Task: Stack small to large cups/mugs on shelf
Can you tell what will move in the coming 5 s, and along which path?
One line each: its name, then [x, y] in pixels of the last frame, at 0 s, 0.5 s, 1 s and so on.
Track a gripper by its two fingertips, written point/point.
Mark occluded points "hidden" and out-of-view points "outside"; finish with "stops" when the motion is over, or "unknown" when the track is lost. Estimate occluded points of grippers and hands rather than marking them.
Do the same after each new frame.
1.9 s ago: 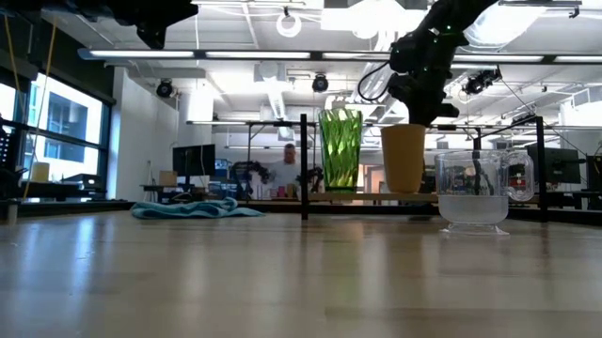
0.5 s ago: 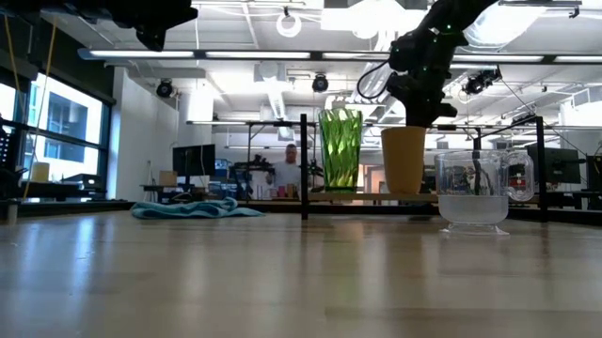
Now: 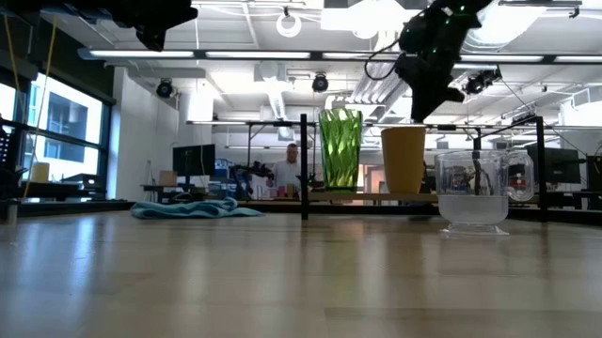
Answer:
robot's left gripper: [197, 16]/[193, 9] [197, 15]/[193, 8] [197, 17]/[192, 11] [197, 19]/[192, 13] [198, 22]/[194, 15] [201, 26]/[197, 19] stops
robot's right gripper: [413, 119]/[417, 121] [424, 64]/[426, 69] [477, 65]/[478, 72] [509, 62]/[510, 71] [515, 74]/[516, 83] [482, 108]/[482, 112] [472, 119]/[469, 124] [460, 123]/[455, 128] [455, 158]/[451, 162] [450, 156]/[446, 160] [451, 156]/[447, 161]

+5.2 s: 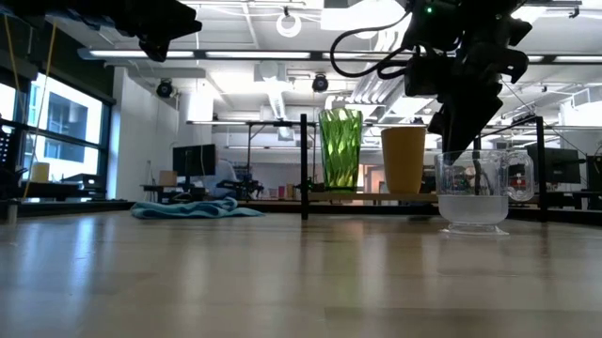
clear glass mug: [480, 191] [480, 191] [478, 186] [480, 180] [490, 161] [492, 119] [497, 118] [486, 126] [480, 144] [474, 150] [467, 152]
robot's right gripper: [450, 157]/[446, 161] [451, 160]/[448, 164] [451, 168]/[448, 172] [455, 171]/[455, 172] [465, 148]/[465, 148] [475, 107]/[475, 107] [489, 110]/[489, 110] [483, 118]/[483, 118] [478, 134]/[478, 134] [462, 138]/[462, 138] [452, 143]/[452, 143]

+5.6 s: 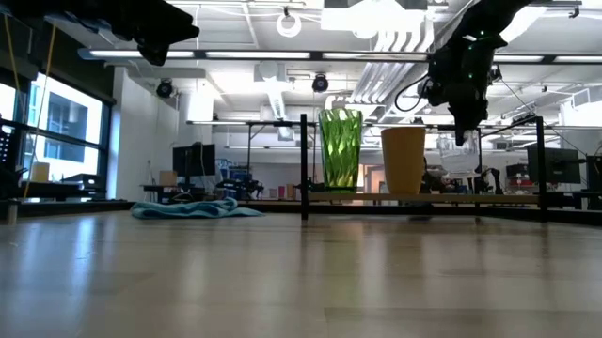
clear glass mug: [459, 154] [458, 155] [458, 162] [457, 163] [456, 163] [463, 170] [454, 168] stops
robot's right gripper: [459, 145]/[459, 145] [457, 146]/[457, 146] [457, 154]/[457, 154] [454, 155]/[454, 155] [455, 155]/[455, 155] [459, 161]/[459, 161] [454, 159]/[454, 159] stops

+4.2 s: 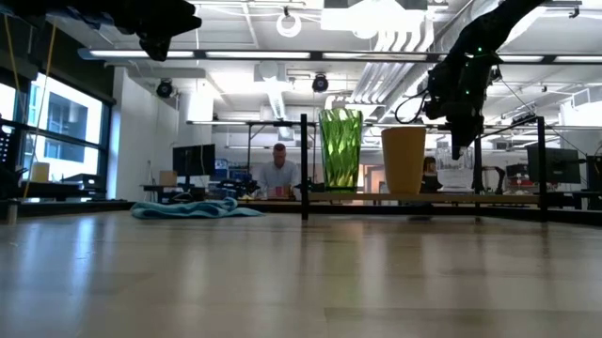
robot's left gripper: [201, 26]/[197, 18] [201, 27]/[197, 19] [201, 27]/[197, 19] [201, 27]/[197, 19] [201, 27]/[197, 19] [201, 26]/[197, 18] [201, 26]/[197, 18] [201, 20]/[196, 11] [200, 9]/outside outside outside
robot's right gripper: [454, 159]/[454, 159] [454, 159]/[455, 159] [454, 159]/[455, 159] [455, 159]/[457, 160] [455, 150]/[457, 151] [450, 116]/[451, 117] [457, 61]/[458, 64] outside/[471, 0] outside outside outside

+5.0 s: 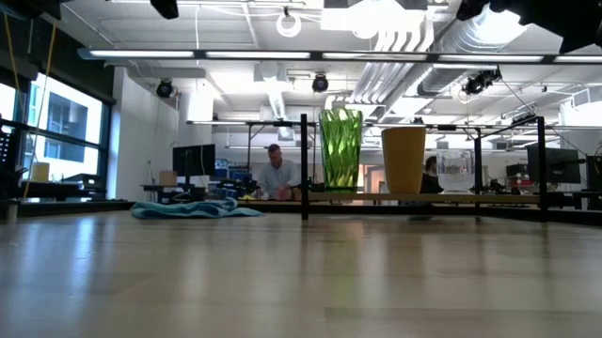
robot's left gripper: outside outside outside [152, 14]/[148, 7] outside outside outside outside [76, 11]/[68, 7] [89, 16]/[82, 13] [119, 36]/[114, 34]
robot's right gripper: outside outside outside outside/[446, 3] [451, 6]/[445, 9] [453, 4]/[447, 8] [459, 1]/[452, 5] stops

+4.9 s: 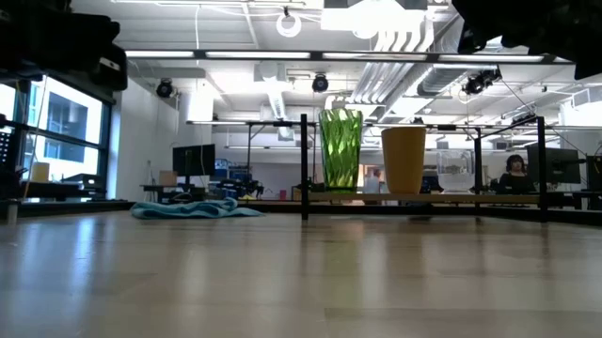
robot's left gripper: [122, 35]/[116, 33] [142, 57]/[139, 56] [147, 74]/[145, 73] stops
robot's right gripper: outside [452, 10]/[445, 14] [448, 17]/[442, 21] [457, 19]/[452, 23] [452, 32]/[451, 35] [444, 58]/[443, 59] [464, 44]/[461, 45] [471, 17]/[468, 18] outside outside outside

